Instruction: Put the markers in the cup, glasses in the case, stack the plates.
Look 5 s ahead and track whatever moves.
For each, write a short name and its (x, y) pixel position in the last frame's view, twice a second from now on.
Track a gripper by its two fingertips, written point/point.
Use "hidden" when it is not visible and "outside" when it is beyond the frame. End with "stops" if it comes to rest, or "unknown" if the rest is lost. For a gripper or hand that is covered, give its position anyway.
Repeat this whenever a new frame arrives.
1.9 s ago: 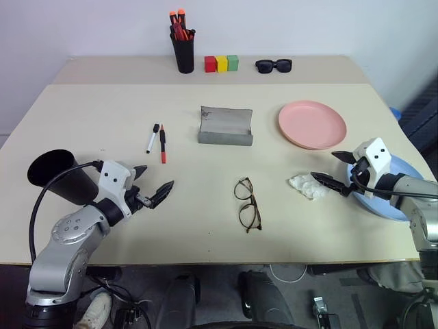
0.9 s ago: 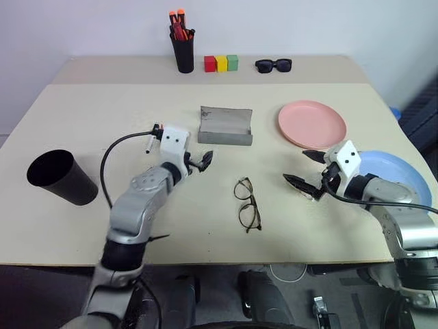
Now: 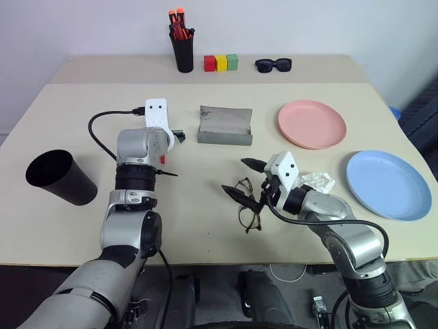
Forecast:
red and black pen: (163, 144) (168, 142) (80, 96) (36, 127) hidden hidden (53, 186) (53, 186) (53, 186) hidden hidden
white marker with black cap: hidden hidden (153, 138) (153, 138) (153, 138) (153, 138) (153, 138) (153, 138) hidden hidden (14, 134)
left gripper: (153, 138)/(178, 138) (164, 143)/(169, 143) (80, 101)/(87, 100) (33, 130)/(43, 127) (15, 151)/(30, 145) (23, 123)/(42, 119) (115, 134)/(148, 133) (138, 139)/(155, 138) (126, 140)/(132, 139) (68, 138)/(75, 135) (10, 136)/(19, 131)
right gripper: (221, 186)/(240, 160) (218, 185)/(237, 159) (221, 160)/(243, 137) (217, 156)/(237, 134) (216, 158)/(235, 136) (215, 160)/(234, 137) (216, 152)/(236, 131) (216, 167)/(234, 143) (215, 173)/(232, 146) (211, 171)/(227, 144) (207, 169)/(222, 141)

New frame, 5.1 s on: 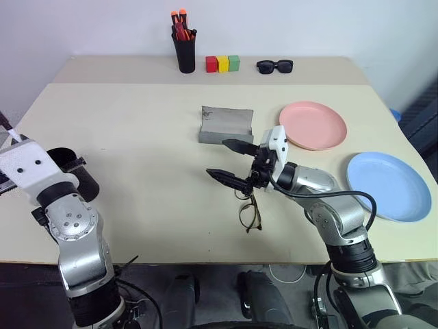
white marker with black cap: (15, 135) (29, 143) hidden (62, 171) stops
gray glasses case: (226, 127) (226, 127) (226, 127) (226, 127) (226, 127) (227, 127) (218, 128) (204, 165) stops
left gripper: (12, 138)/(22, 134) (29, 151)/(37, 146) (19, 158)/(48, 145) (106, 84)/(142, 90) (207, 124)/(224, 138) (218, 130)/(229, 145) (218, 139)/(220, 143) (197, 176)/(199, 180) (203, 168)/(203, 186) (206, 183)/(210, 206) (197, 190)/(203, 213)
right gripper: (206, 169)/(222, 141) (205, 174)/(220, 145) (205, 174)/(220, 145) (212, 164)/(229, 138) (243, 162)/(263, 138) (281, 185)/(304, 160) (274, 183)/(296, 156) (253, 190)/(272, 162) (253, 193)/(272, 170) (249, 199)/(268, 186) (244, 200)/(260, 193)

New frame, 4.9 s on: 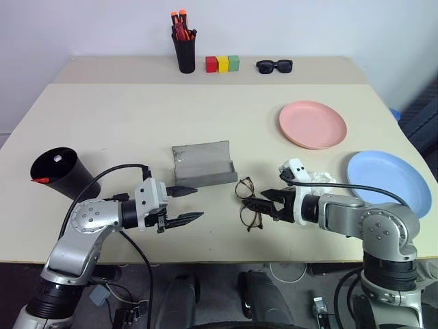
tortoiseshell eyeglasses: (248, 204) (240, 208) (239, 208) (237, 208) (235, 207) (235, 199) (225, 165) (214, 162) (215, 168) stops
left gripper: (198, 190)/(204, 213) (190, 192)/(198, 213) (187, 194)/(196, 214) (187, 193)/(196, 214) (189, 192)/(198, 212) (187, 191)/(197, 211) (175, 187)/(187, 203) (170, 187)/(183, 203) (167, 189)/(180, 205) (179, 163)/(186, 171) (197, 129)/(199, 131)
right gripper: (242, 201)/(260, 193) (255, 198)/(261, 194) (247, 198)/(259, 194) (236, 202)/(242, 199) (235, 204)/(237, 202) (239, 199)/(241, 197) (228, 166)/(228, 163) (216, 163)/(216, 159) (218, 171)/(216, 165) (224, 168)/(226, 154) (235, 167)/(243, 149)

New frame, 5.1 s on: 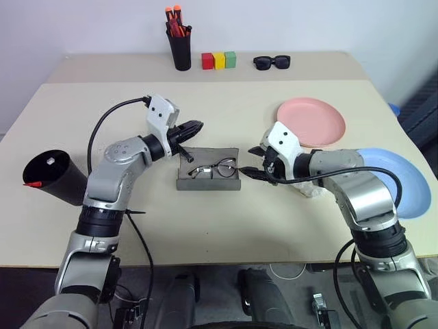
gray glasses case: (209, 170) (209, 170) (209, 170) (209, 171) (209, 172) (208, 175) (207, 186) stops
pink plate: (313, 125) (313, 125) (313, 125) (313, 125) (313, 125) (313, 125) (313, 125) (313, 125) (315, 124) (366, 123) (399, 175)
left gripper: (201, 122)/(203, 124) (195, 140)/(197, 143) (182, 153)/(184, 156) (185, 152)/(187, 155) (197, 148)/(199, 151) (207, 146)/(209, 149) (207, 172)/(208, 175) (207, 167)/(209, 169) (209, 166)/(210, 169) (239, 185)/(240, 188) (263, 199)/(263, 202)
right gripper: (238, 169)/(248, 151) (245, 160)/(248, 156) (236, 161)/(238, 158) (238, 162)/(239, 159) (251, 165)/(252, 162) (263, 166)/(264, 162) (278, 151)/(280, 148) (289, 153)/(301, 137) (298, 146)/(303, 138) (342, 151)/(346, 143) (365, 191)/(372, 179)

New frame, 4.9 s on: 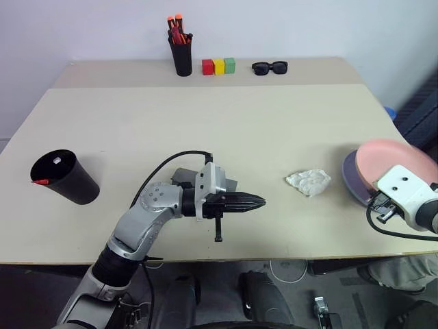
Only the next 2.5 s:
pink plate: (401, 173) (389, 183) stops
crumpled white tissue: (312, 185) (312, 185) (315, 184) (349, 192) (383, 200) (397, 204)
left gripper: (266, 200)/(266, 203) (255, 196)/(255, 198) (247, 190)/(247, 193) (215, 173)/(216, 175) (183, 156)/(185, 158) (162, 154)/(164, 156)
right gripper: (376, 192)/(379, 184) (324, 187)/(346, 162) (310, 188)/(319, 181) (312, 178)/(326, 165) (313, 167)/(333, 148) (306, 166)/(326, 145)

